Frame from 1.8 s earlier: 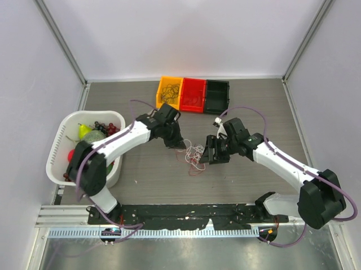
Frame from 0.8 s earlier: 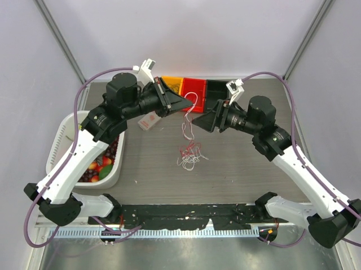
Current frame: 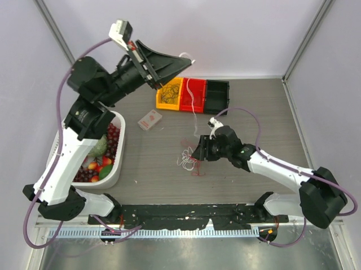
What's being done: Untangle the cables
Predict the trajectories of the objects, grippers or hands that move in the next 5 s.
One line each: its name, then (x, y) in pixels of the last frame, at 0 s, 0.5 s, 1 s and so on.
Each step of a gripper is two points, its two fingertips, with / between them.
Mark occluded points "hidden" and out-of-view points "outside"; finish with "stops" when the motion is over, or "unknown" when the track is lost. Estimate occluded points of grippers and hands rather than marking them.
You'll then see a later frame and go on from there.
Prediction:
white cable: (191, 96) (197, 92) (190, 102) (187, 106) (185, 102) (190, 105) (190, 107) (193, 107) (205, 97) (211, 95) (214, 99)
thin red cable: (193, 159) (191, 163) stops
robot's left gripper: (190, 61)/(190, 60) (193, 64)/(193, 64) (191, 73)/(191, 73) (188, 74)/(188, 74) (188, 75)/(188, 74) (187, 75)/(187, 74) (176, 81)/(176, 81) (184, 122)/(184, 122) (165, 133)/(178, 125) (156, 127)/(171, 122) (155, 114)/(173, 115)
robot's right gripper: (192, 155)/(200, 155) (199, 156)/(212, 153) (198, 109)/(210, 101) (188, 117)/(197, 109) (200, 100)/(212, 94) (186, 112)/(193, 106) (187, 114)/(187, 114) (192, 93)/(192, 93) (199, 76)/(199, 76) (202, 79)/(202, 79) (209, 84)/(210, 84)

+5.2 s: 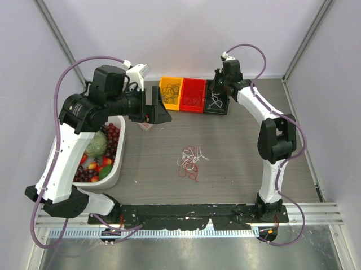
thin red cable: (190, 165) (190, 165) (190, 165) (190, 165) (190, 165) (190, 165) (188, 145) (181, 116) (188, 122) (183, 110) (187, 129)
robot's left gripper: (153, 116)/(171, 118) (156, 121)/(173, 123) (170, 152)/(177, 150) (190, 156)/(195, 153) (194, 150)/(199, 148) (196, 153)/(196, 153) (197, 134)/(197, 134) (172, 71)/(173, 71) (190, 72)/(190, 72) (185, 69)/(185, 69) (185, 64)/(185, 64)
robot's right gripper: (211, 88)/(211, 88) (208, 94)/(217, 95) (200, 130)/(208, 131) (204, 156)/(211, 157) (209, 149)/(215, 151) (206, 149)/(213, 151) (186, 157)/(192, 159) (193, 152)/(202, 153) (207, 118)/(220, 116) (197, 121)/(205, 114) (185, 132)/(188, 126)

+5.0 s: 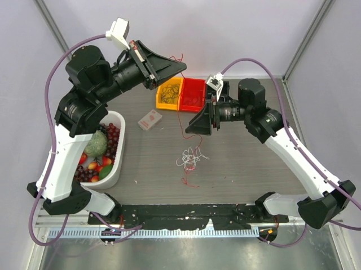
thin red cable: (187, 129) (185, 130) (187, 125) (176, 130) (178, 122) (176, 131) (186, 133) (191, 129) (205, 124) (213, 119) (205, 114)
robot's left gripper: (185, 65)/(185, 65) (187, 59)/(187, 59) (183, 56)/(183, 55) (183, 54)/(183, 54) (183, 53)/(183, 53) (182, 53)/(182, 53) (181, 97)/(181, 97) (194, 131)/(199, 128) (154, 124)/(170, 118) (180, 103)/(196, 117) (172, 103)/(188, 113)
robot's right gripper: (186, 130)/(189, 123) (186, 141)/(186, 138) (186, 140)/(185, 137) (176, 141)/(176, 137) (170, 142)/(171, 137) (167, 145)/(168, 141) (181, 119)/(181, 119) (186, 93)/(186, 93) (198, 97)/(198, 97) (193, 93)/(193, 93) (186, 85)/(186, 85)

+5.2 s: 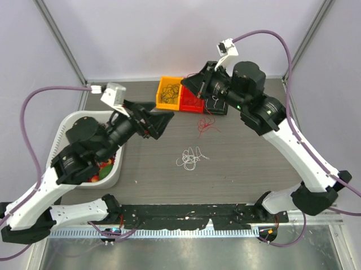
thin red cable: (203, 113) (195, 100) (193, 96) stops
robot's left gripper: (156, 103)/(174, 112) (141, 108)/(159, 115) (125, 102)/(145, 110) (118, 101)/(142, 110) (115, 102)/(139, 112) (117, 102)/(141, 112) (130, 105)/(153, 113) (131, 111)/(153, 117) (144, 117)/(165, 123) (177, 152)/(188, 151) (176, 161)/(186, 161)
robot's right gripper: (184, 80)/(184, 80) (184, 77)/(184, 77) (185, 70)/(186, 70) (183, 67)/(183, 67) (191, 90)/(191, 90) (185, 95)/(191, 96) (187, 89)/(201, 90) (182, 87)/(194, 86) (185, 105)/(197, 104) (201, 153)/(210, 153) (198, 153)/(206, 153)

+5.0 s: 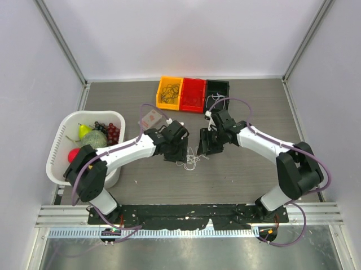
white cable: (193, 157) (193, 157) (194, 157) (194, 157) (194, 156) (205, 137) (233, 116) (287, 89) (281, 91) (238, 91) (212, 101)
white cable: (187, 161) (187, 161) (188, 161) (188, 161) (184, 160) (171, 144) (161, 154) (156, 161) (160, 166) (170, 170) (170, 170)
robot's left gripper: (176, 161)/(186, 161) (183, 153)/(189, 153) (183, 155)/(189, 154) (179, 155)/(189, 154) (181, 156)/(182, 156) (166, 140)/(166, 140) (157, 146)/(157, 146) (156, 156)/(156, 156) (158, 159)/(161, 159) (160, 150)/(175, 148) (164, 136)/(179, 136)
robot's right gripper: (198, 154)/(206, 154) (197, 149)/(202, 149) (197, 150)/(200, 150) (197, 151)/(198, 151) (201, 151)/(201, 151) (231, 132)/(231, 132) (260, 108)/(260, 108) (304, 76)/(304, 76) (306, 62)/(307, 62) (246, 63)/(246, 63) (234, 57)/(234, 57)

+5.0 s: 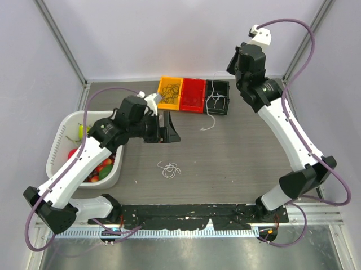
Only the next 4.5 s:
white cable: (212, 101) (216, 95) (212, 98) (216, 94) (218, 93) (216, 93) stops
robot's left gripper: (164, 139)/(179, 138) (161, 129)/(177, 132) (159, 131)/(175, 135) (158, 132)/(174, 136) (157, 131)/(173, 136) (156, 131)/(173, 136) (154, 131)/(172, 137) (154, 132)/(172, 137) (157, 134)/(175, 138) (160, 143)/(176, 141)
robot's right gripper: (235, 58)/(235, 58) (228, 52)/(228, 52) (223, 67)/(224, 67) (225, 50)/(225, 50) (228, 44)/(228, 44) (220, 75)/(220, 75) (219, 86)/(219, 86) (213, 87)/(218, 89) (213, 93)/(223, 95) (190, 126)/(200, 125)

